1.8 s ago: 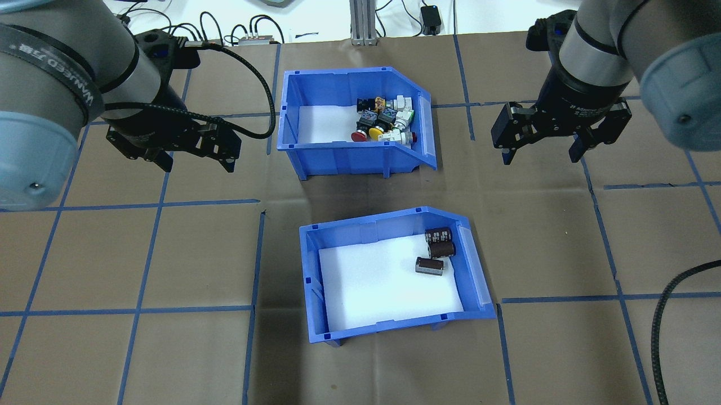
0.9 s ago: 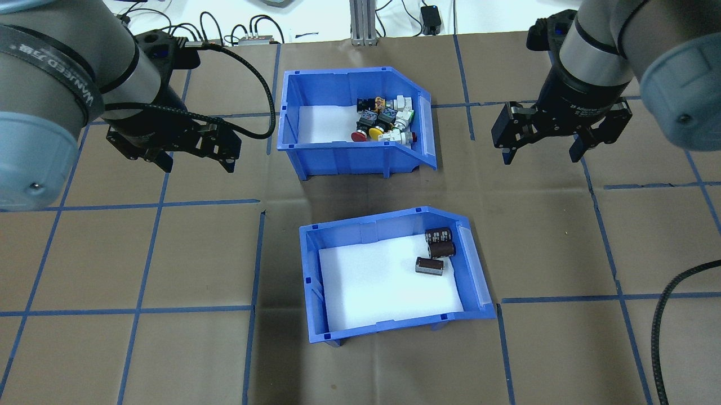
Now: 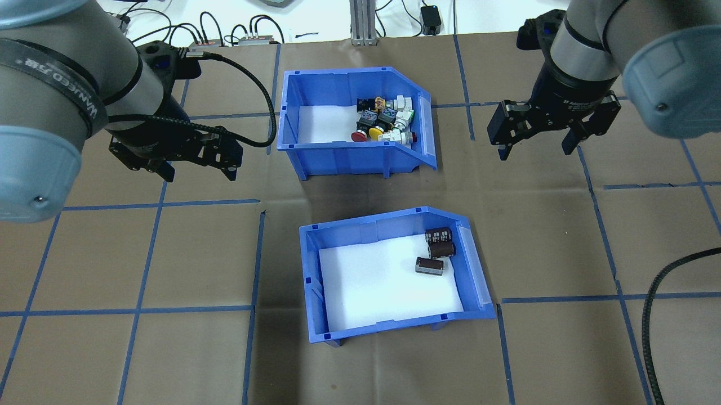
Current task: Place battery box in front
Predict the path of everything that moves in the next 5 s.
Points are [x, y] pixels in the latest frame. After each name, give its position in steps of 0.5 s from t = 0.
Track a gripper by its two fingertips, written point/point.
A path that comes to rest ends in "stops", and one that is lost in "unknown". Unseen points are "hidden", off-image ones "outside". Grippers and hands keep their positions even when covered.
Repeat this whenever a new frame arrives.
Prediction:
blue bin with black batteries: [395, 275] [395, 275] [395, 275] [395, 275] [395, 275] [395, 275] [395, 275] [395, 275] [393, 270] [390, 260] [386, 245]
blue bin with push buttons: [356, 123] [356, 123] [356, 123] [356, 123] [356, 123] [356, 123] [356, 123] [356, 123] [360, 115] [385, 91] [450, 69]
robot's left gripper: [174, 178]/[232, 176] [193, 248]/[246, 219] [265, 320]/[292, 268] [322, 364]/[331, 306] [358, 354]/[355, 297] [375, 354]/[369, 300] [376, 353]/[370, 302] [380, 349]/[375, 307] [384, 334]/[382, 317] [388, 315]/[388, 314] [389, 303]/[389, 303]
robot's right gripper: [503, 155]/[563, 150] [490, 119]/[540, 102] [425, 103]/[461, 74] [364, 115]/[383, 79] [331, 143]/[339, 106] [333, 161]/[337, 124] [340, 172]/[344, 139] [339, 157]/[340, 147] [339, 143]/[339, 143] [365, 116]/[365, 116] [432, 87]/[432, 87]

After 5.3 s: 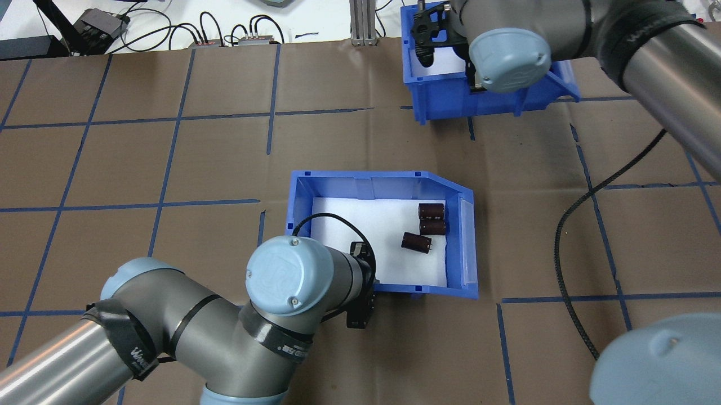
blue bin with black batteries: [382, 234] [326, 202] [279, 168] [285, 133] [319, 114] [348, 108] [368, 110] [376, 110] [370, 117] stops
blue bin with push buttons: [488, 62] [545, 86] [574, 122] [590, 143] [592, 146] [591, 149] [588, 156] [585, 167] [570, 190] [539, 207] [498, 223]
robot's left gripper: [374, 289]/[374, 289] [311, 253]/[311, 253] [259, 218]/[259, 218] [268, 178]/[268, 178] [304, 153]/[304, 153] [345, 143]/[345, 142] [368, 146]/[368, 146] [369, 159]/[368, 131] [352, 163]/[350, 126] [321, 157]/[329, 119] [238, 139]/[274, 107]
robot's right gripper: [473, 84]/[473, 84] [538, 111]/[538, 111] [579, 154]/[579, 154] [603, 177]/[603, 177] [604, 181]/[604, 181] [604, 182]/[604, 182] [601, 189]/[601, 189] [599, 203]/[599, 203] [585, 229]/[585, 229] [546, 246]/[546, 246] [500, 265]/[500, 265]

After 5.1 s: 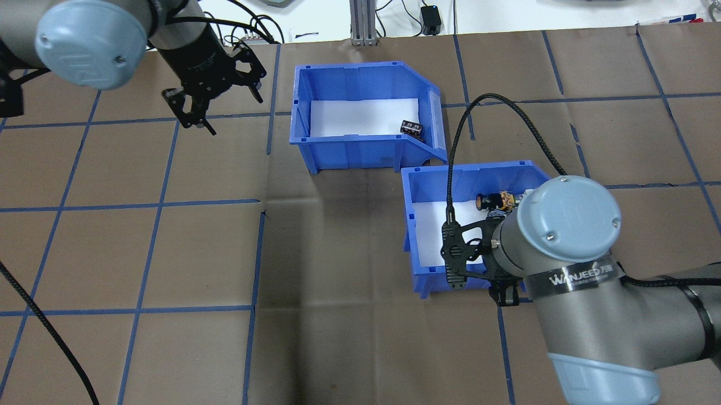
blue bin with push buttons: [488, 227] [459, 236] [433, 236] [410, 237] [409, 242] [407, 243] stops
robot's left gripper: [215, 131]/[258, 102] [153, 108]/[209, 104] [127, 102]/[184, 108] [126, 102]/[183, 108] [126, 102]/[184, 108] [128, 106]/[185, 111] stops
robot's right gripper: [488, 270]/[488, 270] [456, 285]/[456, 285] [425, 279]/[425, 279] [393, 280]/[393, 280] [395, 286]/[395, 286] [391, 286]/[391, 285] [391, 311]/[390, 259] [397, 305]/[396, 251] [420, 265]/[432, 211] [472, 213]/[509, 173] [509, 160]/[568, 147]

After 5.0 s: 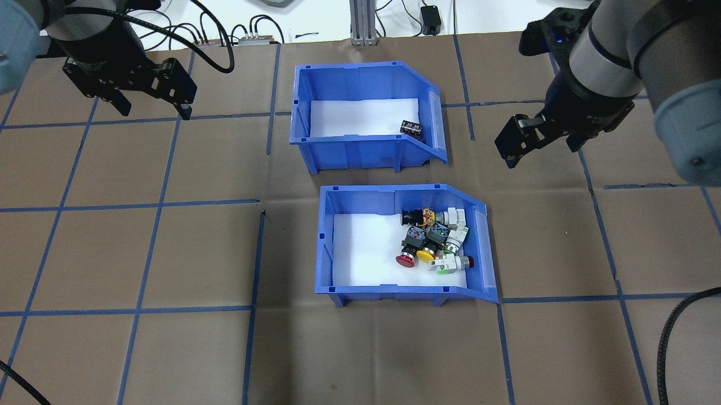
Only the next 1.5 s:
robot's right gripper: [509, 161]/[568, 147] [504, 129]/[564, 129] [501, 118]/[560, 117] [505, 117]/[565, 116]

